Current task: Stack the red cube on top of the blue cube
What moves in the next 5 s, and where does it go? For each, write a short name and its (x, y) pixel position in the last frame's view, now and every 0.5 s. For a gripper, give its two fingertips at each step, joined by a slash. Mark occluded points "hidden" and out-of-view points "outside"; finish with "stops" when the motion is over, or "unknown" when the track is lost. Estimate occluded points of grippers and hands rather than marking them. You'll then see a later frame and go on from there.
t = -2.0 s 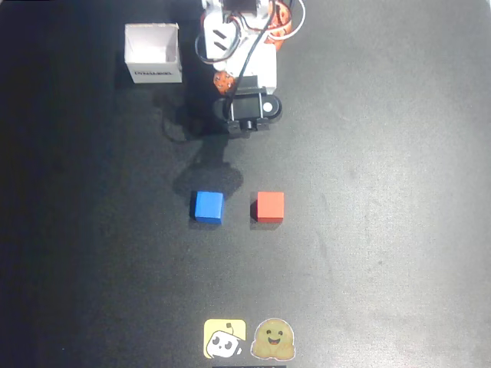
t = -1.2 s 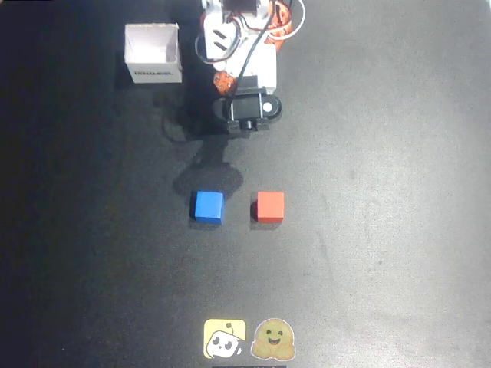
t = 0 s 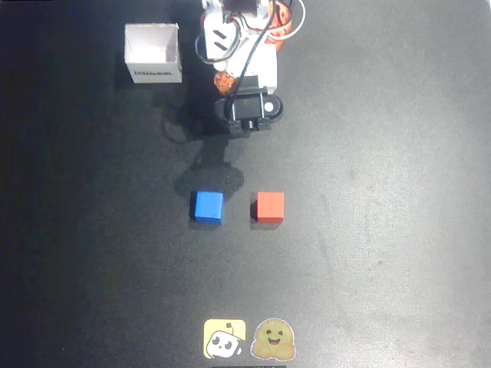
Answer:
red cube: (270, 207) (270, 207) (270, 207) (270, 207) (270, 207) (270, 207) (270, 207) (270, 207) (271, 207) (266, 196) (212, 176)
orange and white gripper: (246, 129)/(253, 129) (247, 129)/(254, 129) (247, 143)/(254, 143) (246, 156)/(254, 156) (254, 178)/(262, 178) (252, 189)/(271, 188) (247, 199)/(283, 197) (253, 208)/(288, 206) (258, 210)/(286, 207) (255, 193)/(280, 201) (202, 169)/(225, 185)

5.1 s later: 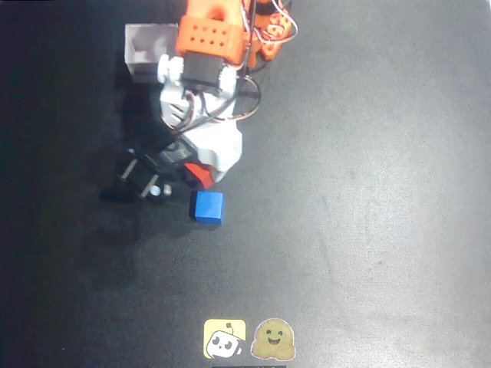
red cube: (200, 172) (203, 181) (205, 190) (208, 199) stops
orange and white gripper: (190, 164)/(213, 182) (193, 174)/(215, 190) (195, 183)/(217, 198) (197, 193)/(219, 206) (193, 199)/(218, 206) stops

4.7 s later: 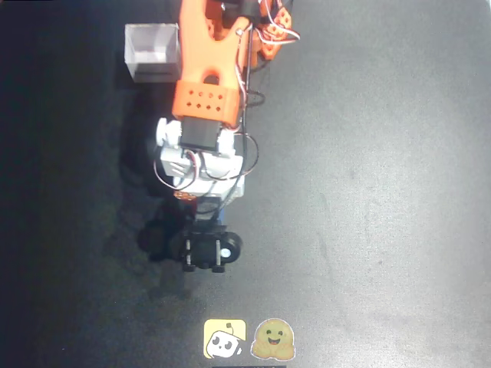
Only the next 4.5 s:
orange and white gripper: (193, 202)/(219, 205) (193, 202)/(221, 205) (193, 202)/(221, 205) (186, 205)/(222, 206) (203, 200)/(235, 200) (223, 190)/(245, 190) (239, 166)/(246, 167) (238, 142)/(245, 142) (236, 131)/(243, 131) (236, 129)/(242, 129)

